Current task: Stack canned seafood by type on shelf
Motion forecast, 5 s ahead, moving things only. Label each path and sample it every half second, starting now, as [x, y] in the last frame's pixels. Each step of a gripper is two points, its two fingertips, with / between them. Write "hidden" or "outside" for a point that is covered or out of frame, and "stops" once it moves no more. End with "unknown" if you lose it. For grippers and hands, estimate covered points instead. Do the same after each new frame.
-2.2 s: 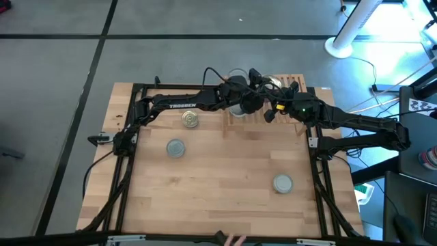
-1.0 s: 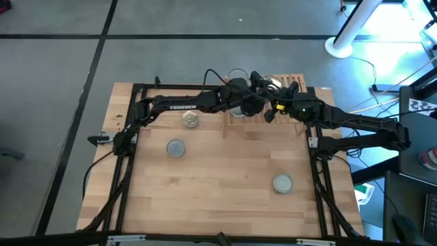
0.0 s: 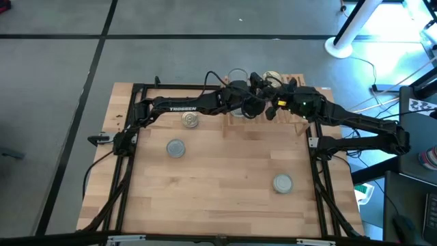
robot's left gripper: [272, 83]/[268, 95] [272, 91]/[268, 101] [249, 95]/[244, 105] [224, 97]/[227, 112] [184, 103]/[191, 118] [179, 128]/[182, 142] [176, 151]/[178, 164] [176, 151]/[178, 163] [175, 150]/[179, 162] [184, 152]/[185, 164] [195, 156]/[195, 168]
robot's right gripper: [264, 91]/[264, 91] [269, 95]/[269, 95] [266, 113]/[266, 112] [266, 113]/[266, 113] [266, 111]/[266, 111] [266, 113]/[266, 113] [259, 132]/[257, 126] [245, 152]/[243, 144] [237, 158]/[235, 151] [228, 162]/[227, 154] [226, 162]/[225, 154]

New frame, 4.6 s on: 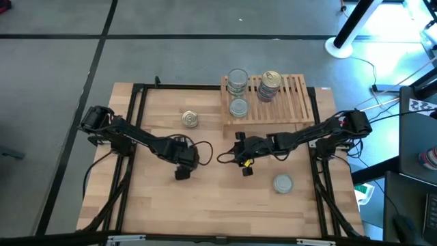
silver can: hidden hidden hidden [192, 150] [192, 150] [192, 149] [195, 150] [200, 154] [204, 157] [207, 158] [210, 160]
robot's left gripper: [187, 153]/[188, 165] [194, 157]/[194, 170] [192, 158]/[192, 170] [193, 157]/[193, 166] [193, 157]/[193, 162] [194, 158]/[194, 158] [197, 159]/[197, 159] [203, 165]/[203, 165] [206, 166]/[206, 166] [207, 167]/[207, 167] [209, 167]/[209, 167]
robot's right gripper: [228, 162]/[226, 154] [226, 162]/[225, 154] [225, 164]/[223, 156] [223, 164]/[221, 156] [219, 167]/[217, 159] [218, 168]/[216, 160] [218, 168]/[216, 160] [218, 169]/[216, 161] [219, 175]/[213, 162] [216, 171]/[211, 160] [216, 169]/[211, 158]

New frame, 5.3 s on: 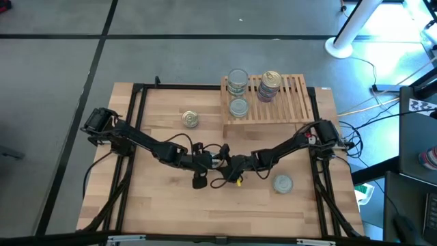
silver can: [212, 161] [212, 161] [213, 161] [216, 147] [227, 124] [239, 108] stops
robot's left gripper: [212, 167]/[212, 167] [213, 167]/[213, 167] [213, 166]/[214, 167] [207, 152]/[208, 155] [214, 135]/[214, 135] [228, 124]/[228, 124] [233, 116]/[233, 116] stops
robot's right gripper: [216, 169]/[211, 158] [216, 166]/[213, 158] [215, 165]/[213, 160] [217, 157]/[216, 152] [230, 129]/[231, 125] [243, 109]/[244, 105] stops

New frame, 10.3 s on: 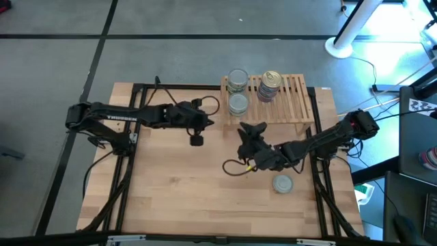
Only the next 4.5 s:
robot's left gripper: [215, 122]/[215, 123] [194, 124]/[194, 129] [193, 124]/[193, 129] [192, 122]/[193, 127] [193, 122]/[193, 127] [193, 123]/[193, 128] [192, 123]/[192, 124] [192, 124]/[192, 124] [192, 125]/[192, 125] [198, 136]/[198, 136]
robot's right gripper: [239, 128]/[241, 121] [230, 147]/[232, 139] [229, 152]/[230, 143] [229, 150]/[230, 142] [229, 150]/[230, 142] [229, 150]/[231, 142] [229, 151]/[231, 142] [229, 148]/[231, 137] [226, 163]/[225, 147] [226, 168]/[223, 154]

